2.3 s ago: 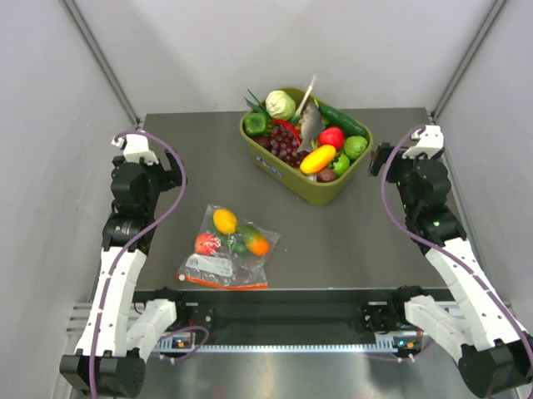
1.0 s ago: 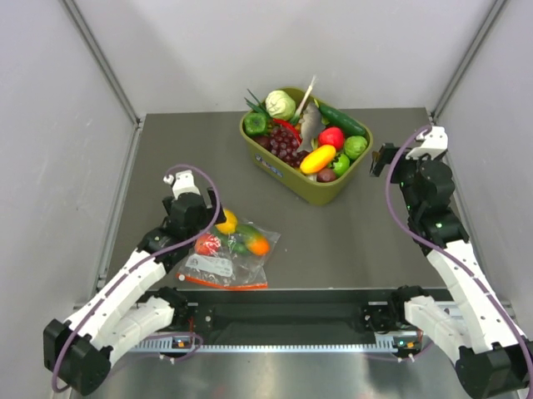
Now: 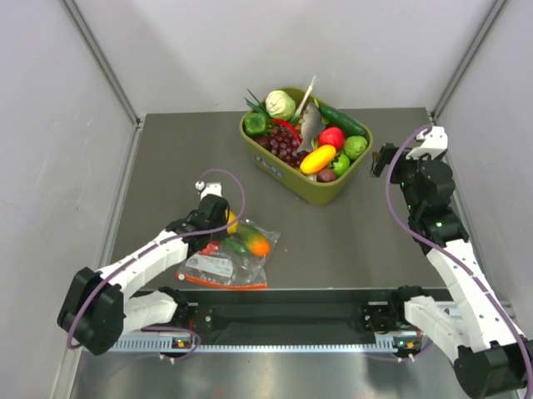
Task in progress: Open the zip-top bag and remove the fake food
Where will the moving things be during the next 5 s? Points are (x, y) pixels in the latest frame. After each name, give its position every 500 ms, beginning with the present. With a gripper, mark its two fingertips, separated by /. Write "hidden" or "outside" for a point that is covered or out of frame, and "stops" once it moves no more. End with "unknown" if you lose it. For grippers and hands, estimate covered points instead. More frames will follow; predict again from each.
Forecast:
clear zip-top bag with orange zipper: (228, 250) (229, 250) (229, 249) (229, 249) (229, 249) (228, 248) (234, 231) (248, 206) (252, 198) stops
red fake apple: (208, 244) (208, 243) (207, 242) (207, 242) (207, 242) (206, 240) (212, 229) (224, 214) (227, 209) stops
yellow fake lemon: (227, 221) (228, 221) (227, 219) (227, 219) (227, 219) (226, 217) (225, 208) (229, 197) (230, 194) stops
small green fake cucumber: (232, 244) (232, 242) (232, 241) (232, 241) (232, 241) (231, 239) (233, 224) (244, 205) (248, 200) stops
orange-green fake mango: (254, 240) (255, 240) (256, 240) (256, 240) (256, 240) (255, 238) (257, 218) (264, 193) stops
robot's left gripper: (221, 229)/(222, 229) (230, 212)/(230, 212) (233, 195)/(233, 195) (194, 190)/(216, 185) (191, 194)/(215, 189) (190, 193)/(213, 189) (189, 193)/(213, 190) (207, 193)/(231, 197) (216, 199)/(239, 211) (223, 204)/(244, 218) (222, 210)/(224, 211)
robot's right gripper: (376, 152)/(410, 154) (373, 152)/(407, 153) (317, 181)/(343, 165) (259, 250)/(275, 225) (243, 275)/(256, 255) (239, 267)/(243, 261) (255, 226)/(255, 226) (262, 190)/(262, 190) (262, 183)/(262, 183) stops

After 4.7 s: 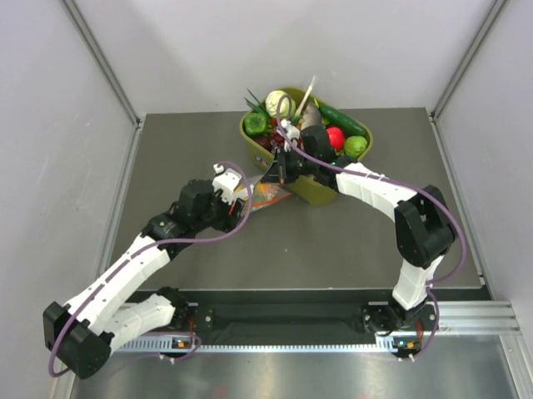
clear zip-top bag with orange zipper: (252, 198) (252, 199) (252, 202) (251, 208) (251, 213) (258, 211) (266, 208) (271, 213) (274, 217) (276, 233) (275, 235)
red fake apple: (228, 209) (228, 212) (226, 211) (228, 218) (230, 224) (235, 220) (240, 216) (245, 223) (250, 228) (257, 237) (256, 238)
yellow fake lemon: (233, 195) (235, 195) (235, 199) (238, 206) (240, 213) (246, 214) (253, 215) (258, 226) (258, 228) (249, 240) (246, 241)
small green fake cucumber: (249, 200) (250, 202) (249, 208) (250, 216) (251, 224) (258, 225) (265, 226) (268, 236) (273, 236) (269, 250) (267, 252)
orange-green fake mango: (266, 190) (266, 192) (267, 197) (268, 203) (268, 208) (278, 211) (288, 214) (295, 225) (295, 222) (296, 240) (292, 242)
robot's left gripper: (221, 206)/(239, 217) (222, 209)/(222, 209) (226, 200)/(226, 200) (231, 210)/(231, 210) (231, 211)/(231, 211) (203, 186)/(229, 206) (204, 187)/(231, 206) (225, 186)/(245, 204) (247, 204)/(247, 204) (259, 215)/(259, 215) (259, 215)/(259, 215)
robot's right gripper: (262, 181)/(262, 181) (260, 182)/(261, 181) (261, 182)/(269, 170) (251, 200)/(256, 181) (242, 212)/(243, 203) (243, 204)/(243, 204) (258, 188)/(258, 188) (267, 192)/(267, 192) (271, 199)/(272, 194) (271, 209)/(272, 192) (255, 214)/(256, 204)

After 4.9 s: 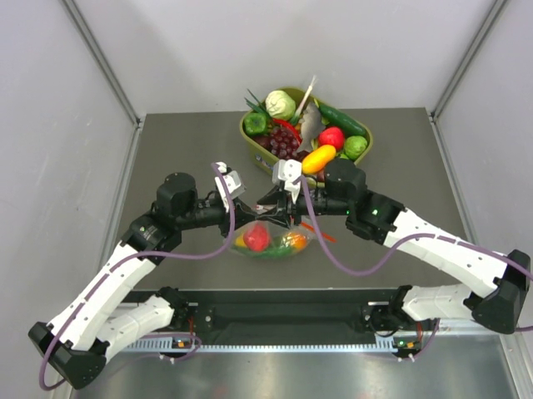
clear zip-top bag with orange zipper: (276, 235) (274, 234) (273, 229) (265, 223) (257, 216) (238, 215) (227, 214) (219, 212) (239, 218) (256, 224) (259, 227)
red fake apple: (257, 239) (256, 238) (254, 230) (245, 221) (238, 216) (219, 214) (207, 214) (199, 211) (218, 215) (235, 219) (238, 220)
yellow fake lemon: (247, 241) (245, 240) (246, 231) (246, 227) (242, 224) (225, 221) (215, 222) (208, 220) (225, 224) (241, 228) (243, 228)
small green fake cucumber: (267, 252) (266, 251) (264, 244) (253, 239) (249, 235) (230, 233) (220, 233) (213, 230) (230, 234) (245, 239) (248, 239)
orange-green fake mango: (292, 242) (291, 240) (289, 239) (281, 237) (277, 233) (258, 231) (247, 232) (239, 229) (256, 235) (271, 240) (273, 241)
robot's left gripper: (259, 215)/(259, 215) (259, 215)/(259, 215) (254, 209)/(254, 209) (234, 194)/(234, 194) (222, 188)/(222, 188) (199, 184)/(199, 184) (185, 184)/(185, 184) (184, 184)/(184, 184) (210, 188)/(210, 188) (227, 195)/(227, 195) (233, 199)/(233, 199)
robot's right gripper: (255, 216)/(257, 204) (255, 206)/(256, 204) (257, 204)/(258, 202) (262, 206)/(263, 204) (264, 203)/(265, 202) (260, 210)/(261, 208) (258, 215)/(258, 214) (251, 226)/(255, 212) (235, 189)/(242, 166) (228, 183)/(234, 165) (230, 187)/(236, 168)

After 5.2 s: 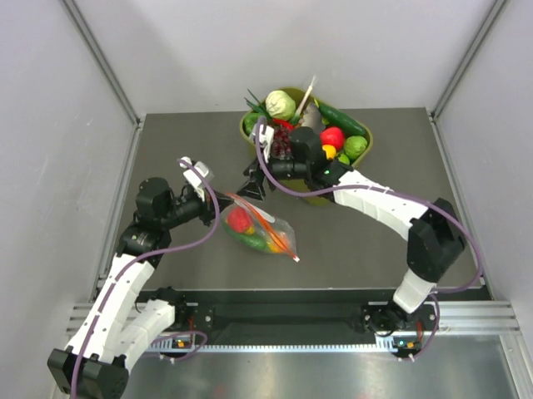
clear zip-top bag with orange zipper: (260, 229) (258, 225) (258, 224) (258, 224) (258, 224) (258, 224) (258, 224) (258, 223) (257, 220) (258, 212) (259, 208)
red fake apple: (239, 220) (238, 220) (238, 219) (238, 219) (238, 219) (238, 219) (238, 219) (238, 220) (237, 220) (241, 214) (244, 209)
yellow fake lemon: (244, 229) (243, 228) (243, 228) (243, 228) (243, 228) (243, 228) (243, 228) (243, 228) (244, 227) (250, 219) (254, 214)
small green fake cucumber: (249, 239) (248, 239) (247, 239) (247, 239) (247, 239) (247, 239) (247, 239) (247, 239) (248, 239) (255, 232) (258, 227)
orange-green fake mango: (274, 241) (273, 241) (272, 241) (272, 241) (272, 241) (272, 241) (272, 241) (273, 241) (275, 237) (278, 230) (281, 225)
robot's left gripper: (233, 199)/(233, 199) (231, 197)/(231, 197) (231, 197)/(231, 197) (231, 197)/(231, 197) (231, 197)/(231, 197) (231, 197)/(231, 197) (231, 197)/(231, 197) (232, 198)/(232, 198) (231, 197)/(232, 198) (211, 179)/(226, 186) (212, 185)/(226, 187)
robot's right gripper: (236, 193)/(243, 175) (260, 188)/(272, 166) (267, 215)/(278, 199) (269, 212)/(280, 196) (267, 227)/(278, 210) (270, 224)/(281, 207) (273, 225)/(283, 210) (266, 229)/(275, 216) (258, 210)/(258, 210) (255, 192)/(255, 192) (258, 192)/(258, 192)

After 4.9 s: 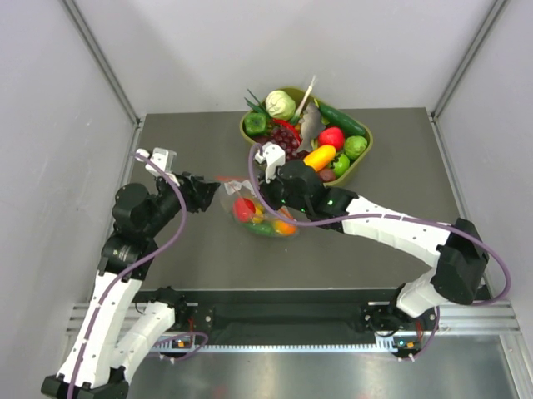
clear zip-top bag with orange zipper: (259, 208) (259, 207) (257, 208) (257, 208) (259, 208) (262, 212) (262, 212) (262, 212) (252, 213) (264, 216) (264, 220)
red fake apple: (244, 209) (244, 209) (242, 209) (238, 209) (240, 198) (244, 202) (244, 204) (244, 204) (226, 214) (242, 214) (263, 220)
yellow fake lemon: (254, 214) (254, 213) (252, 214) (250, 213) (249, 210) (254, 209) (254, 210) (254, 210) (235, 220) (246, 223) (244, 227)
small green fake cucumber: (258, 227) (258, 226) (257, 227) (257, 227) (250, 225) (253, 227) (253, 228) (253, 229) (236, 232) (249, 234) (252, 239)
orange-green fake mango: (281, 225) (281, 225) (279, 226) (279, 227) (270, 233) (272, 236) (272, 238) (272, 238) (264, 235) (277, 238) (280, 240)
robot's left gripper: (204, 177)/(219, 181) (225, 198)/(237, 197) (231, 196)/(244, 194) (241, 199)/(241, 199) (236, 188)/(236, 188) (239, 201)/(239, 201) (246, 199)/(246, 199) (246, 197)/(246, 197) (247, 197)/(247, 197) (264, 199)/(264, 199) (265, 206)/(265, 206)
robot's right gripper: (257, 192)/(257, 192) (257, 192)/(257, 192) (255, 194)/(255, 194) (256, 195)/(256, 195) (273, 187)/(273, 187) (283, 190)/(285, 190) (270, 188)/(286, 175) (246, 215)/(253, 205) (264, 190)/(273, 185) (258, 201)/(266, 196) (255, 214)/(265, 206)

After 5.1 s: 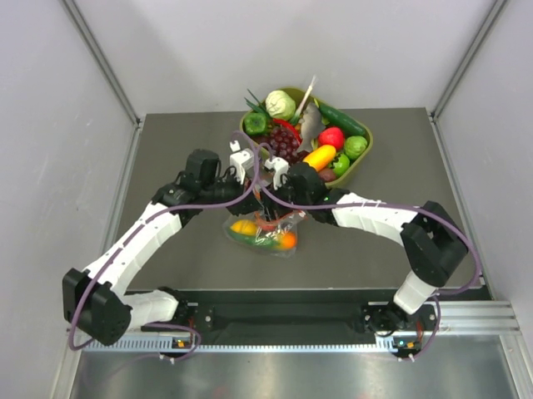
clear zip-top bag with orange zipper: (264, 221) (262, 225) (261, 226) (262, 226) (268, 228) (276, 230) (273, 230) stops
red fake apple: (266, 221) (266, 221) (265, 220) (265, 219) (265, 218) (265, 215) (271, 211) (316, 150) (308, 129) (302, 117) (293, 121)
yellow fake lemon: (244, 228) (242, 229) (242, 229) (244, 229) (253, 229) (265, 230) stops
small green fake cucumber: (252, 240) (252, 242) (252, 242) (252, 241) (258, 244) (265, 247) stops
orange-green fake mango: (281, 240) (279, 241) (277, 241) (278, 241) (284, 247) (289, 253) stops
robot's left gripper: (263, 207)/(263, 207) (254, 214)/(254, 214) (252, 217)/(252, 217) (252, 219)/(252, 219) (252, 218)/(252, 218) (252, 219)/(252, 219) (248, 218)/(248, 218) stops
robot's right gripper: (255, 216)/(266, 208) (252, 223)/(266, 210) (254, 223)/(270, 210) (257, 219)/(269, 210) (267, 208)/(281, 201) (258, 211)/(270, 203) (266, 208)/(276, 197) (311, 145)/(325, 140) (305, 121)/(318, 118) (295, 112)/(308, 109) (290, 114)/(312, 109)

